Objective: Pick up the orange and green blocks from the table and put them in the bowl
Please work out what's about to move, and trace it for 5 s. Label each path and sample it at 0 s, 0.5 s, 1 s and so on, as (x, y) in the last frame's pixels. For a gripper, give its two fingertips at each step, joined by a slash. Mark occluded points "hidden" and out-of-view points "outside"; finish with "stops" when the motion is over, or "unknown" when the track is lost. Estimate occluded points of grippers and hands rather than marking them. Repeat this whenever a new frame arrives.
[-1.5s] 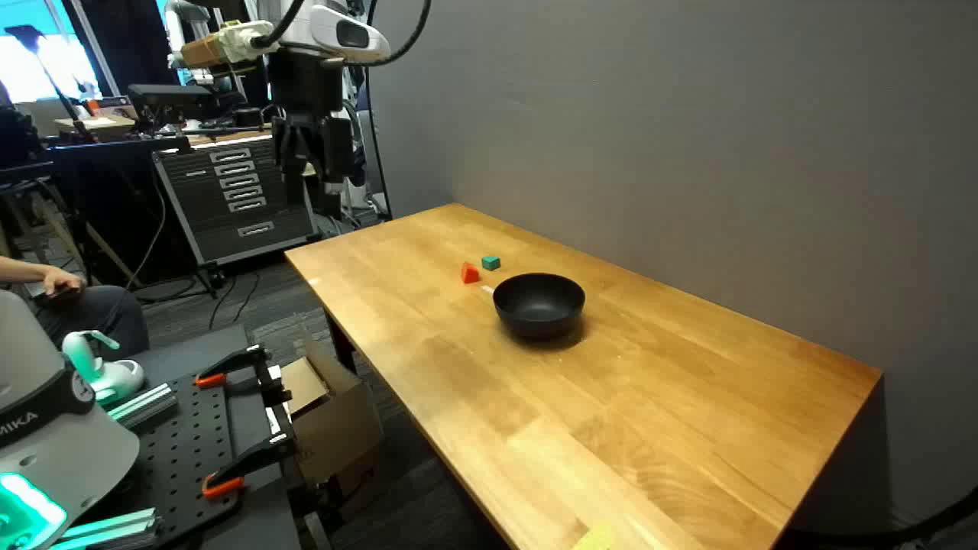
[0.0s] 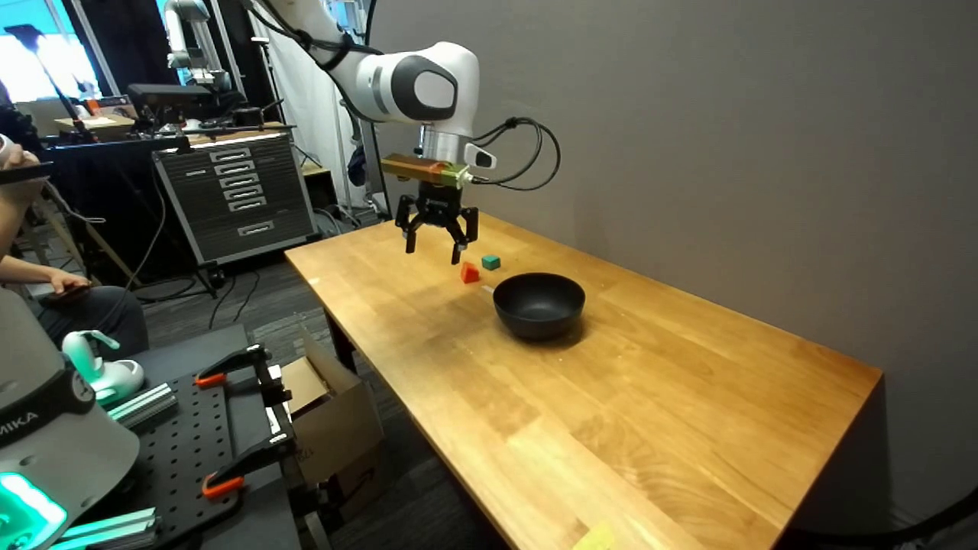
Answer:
orange block: (469, 273) (469, 273) (470, 273) (474, 273) (482, 273) (503, 271) (523, 270) (537, 280) (545, 298) (552, 313) (552, 313)
gripper: (455, 263)/(413, 254) (479, 273)/(441, 264) (487, 276)/(451, 268) (490, 279)/(455, 271) (491, 281)/(474, 277) (517, 261)/(500, 259) (545, 259)/(529, 258) (549, 298)/(524, 292) (536, 255)/(502, 247) (506, 245)/(473, 236) (497, 271)/(466, 261)

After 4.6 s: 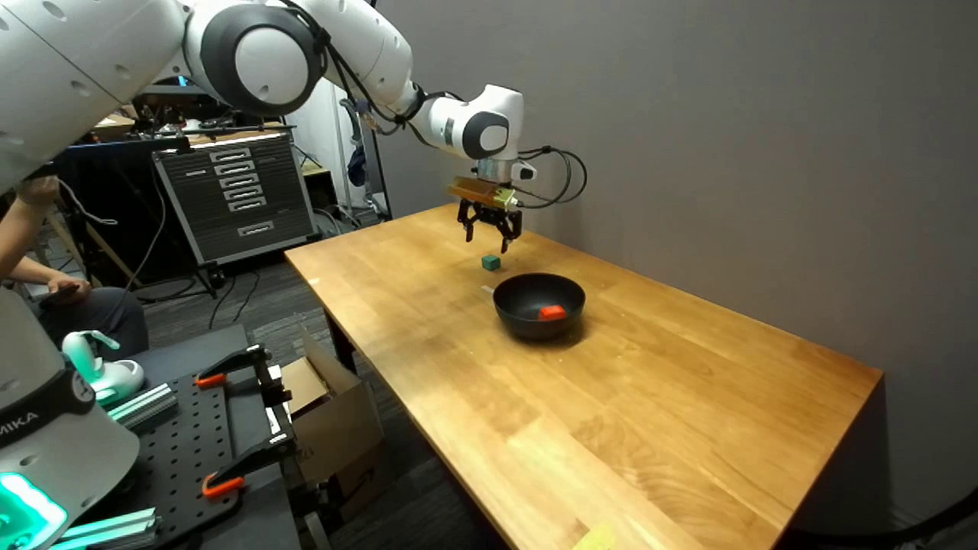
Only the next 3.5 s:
green block: (491, 263) (491, 263) (491, 263) (500, 265) (510, 246) (514, 262) (532, 319) (533, 319)
gripper: (503, 251)/(471, 241) (497, 272)/(465, 263) (500, 267)/(478, 264) (510, 269)/(497, 268) (521, 251)/(507, 251) (522, 258)/(507, 256) (543, 297)/(507, 290) (497, 291)/(463, 277)

